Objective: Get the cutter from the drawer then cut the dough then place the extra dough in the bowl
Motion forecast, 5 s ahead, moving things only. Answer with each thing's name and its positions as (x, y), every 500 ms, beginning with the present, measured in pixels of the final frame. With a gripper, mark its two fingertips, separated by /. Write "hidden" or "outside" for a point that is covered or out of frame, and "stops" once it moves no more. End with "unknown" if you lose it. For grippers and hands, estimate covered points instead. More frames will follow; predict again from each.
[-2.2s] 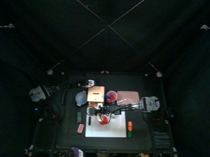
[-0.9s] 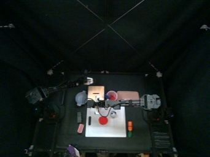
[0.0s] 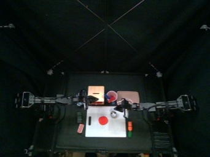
round metal cutter: (114, 114) (114, 114) (114, 114) (113, 115) (112, 115) (111, 115) (104, 118) (104, 119) stops
robot's left gripper: (97, 99)/(97, 102) (100, 107)/(99, 114) (101, 107)/(101, 114) (101, 107)/(101, 114) (101, 107)/(100, 114) (100, 107)/(100, 113) (99, 107)/(99, 114) stops
robot's right gripper: (116, 111)/(116, 109) (119, 116)/(119, 110) (116, 118)/(116, 112) (115, 118)/(115, 112) (115, 118)/(115, 112) (112, 116)/(112, 113) (106, 121)/(106, 117) (106, 121)/(106, 117) (105, 121)/(105, 117) (105, 123)/(105, 117) (106, 123)/(106, 116)

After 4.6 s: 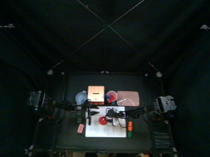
robot's left gripper: (98, 107)/(98, 114) (97, 108)/(97, 115) (98, 115)/(97, 122) (100, 116)/(100, 123) (100, 116)/(100, 123) (101, 115)/(101, 121) (102, 116)/(102, 121) stops

